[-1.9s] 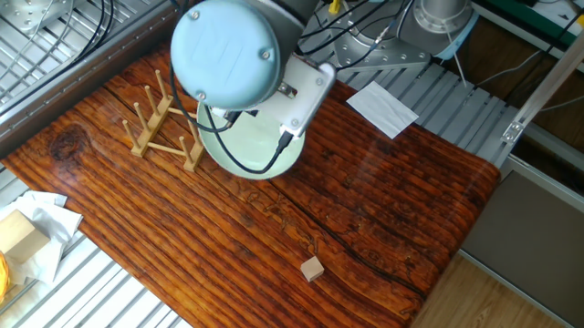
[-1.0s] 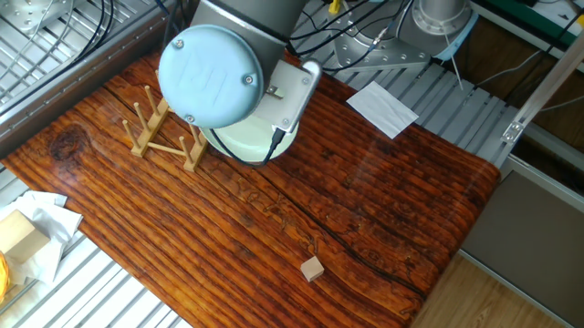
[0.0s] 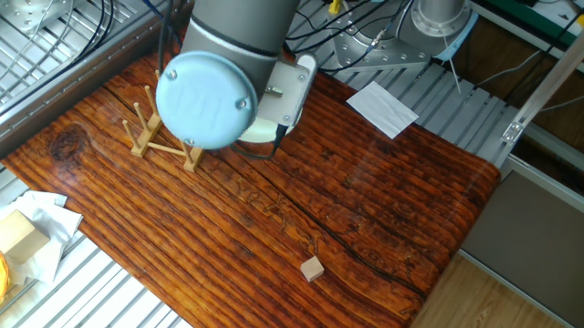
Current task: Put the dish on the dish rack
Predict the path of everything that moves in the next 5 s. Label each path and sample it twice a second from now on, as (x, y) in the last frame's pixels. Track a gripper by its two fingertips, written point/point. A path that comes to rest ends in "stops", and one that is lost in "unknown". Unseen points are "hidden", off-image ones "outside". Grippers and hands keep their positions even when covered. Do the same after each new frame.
pale green dish: (247, 98) (243, 88) (237, 80) (233, 76) (232, 74) (230, 71) (227, 68) (227, 68) (227, 67) (227, 67) (232, 72)
gripper: (264, 30)/(264, 30) (258, 18)/(258, 19) (246, 12)/(246, 12) (240, 7)/(240, 8) (239, 2)/(239, 2) outside (235, 2)/(235, 3) outside/(238, 0) (241, 2)/(241, 3) (250, 8)/(250, 9) (257, 11)/(257, 12)

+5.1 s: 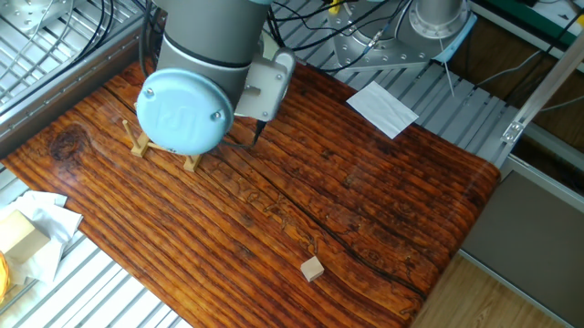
pale green dish: (233, 73) (233, 73) (234, 75) (241, 85) (241, 86) (244, 93) (250, 110) (249, 116) (247, 126) (246, 134) (252, 132)
gripper: (258, 12)/(258, 13) (261, 22)/(260, 22) (261, 24)/(261, 25) (261, 22)/(261, 22) (261, 21)/(260, 22) (266, 35)/(265, 35) (268, 54)/(268, 55) (268, 62)/(267, 62) (268, 73)/(267, 74) (269, 83)/(269, 83) (276, 80)/(276, 81)

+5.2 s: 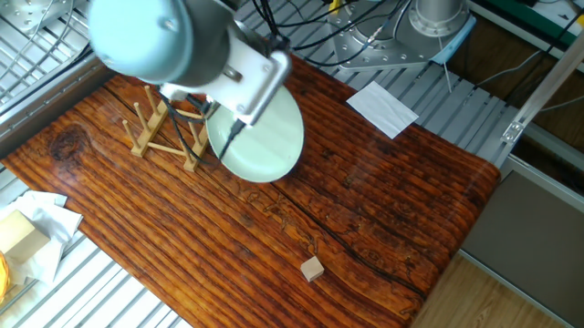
pale green dish: (255, 128) (241, 101) (221, 87) (201, 72) (185, 61) (176, 48) (179, 46) (186, 44) (185, 43) stops
gripper: (278, 74)/(277, 74) (258, 40)/(258, 41) (230, 15)/(230, 16) (202, 5)/(202, 6) outside outside outside outside outside outside outside

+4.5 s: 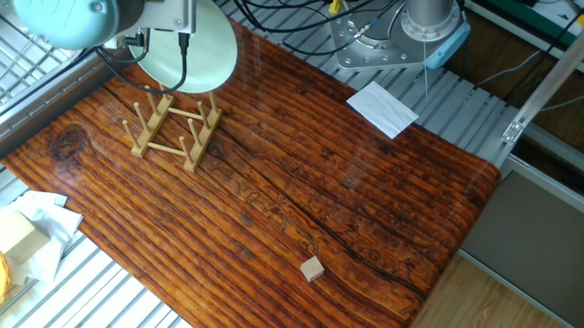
pale green dish: (182, 42) (181, 44) (179, 49) (176, 52) (176, 53) (179, 53) (182, 51) (185, 50) (188, 49) (192, 47) (192, 45)

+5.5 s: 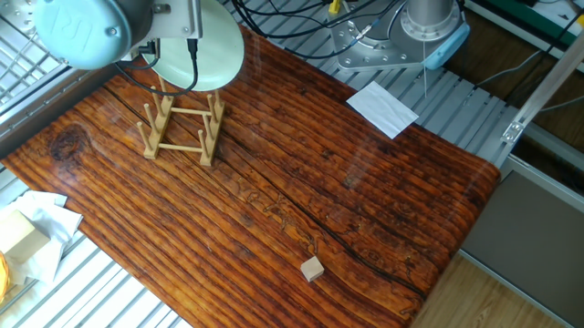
pale green dish: (193, 43) (191, 42) (189, 43) (188, 46) (188, 49) (189, 51) (190, 53) stops
gripper: outside outside outside outside outside outside outside outside outside outside (176, 1)/(176, 1)

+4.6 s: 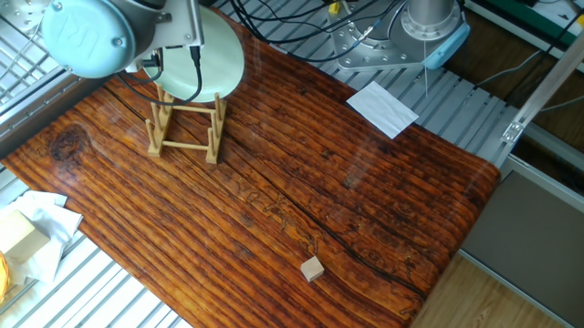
pale green dish: (194, 54) (194, 55) (193, 56) (195, 58) (195, 58) (194, 59) (194, 60) (194, 60) (192, 62) (190, 63) (188, 67)
gripper: outside (175, 1)/(176, 2) (173, 6)/(173, 7) (173, 7)/(173, 7) (172, 5)/(172, 6) (171, 8)/(172, 10) (173, 5)/(174, 11) (175, 4)/(176, 9) (174, 5)/(175, 10) (172, 5)/(173, 10) (172, 5)/(174, 15)

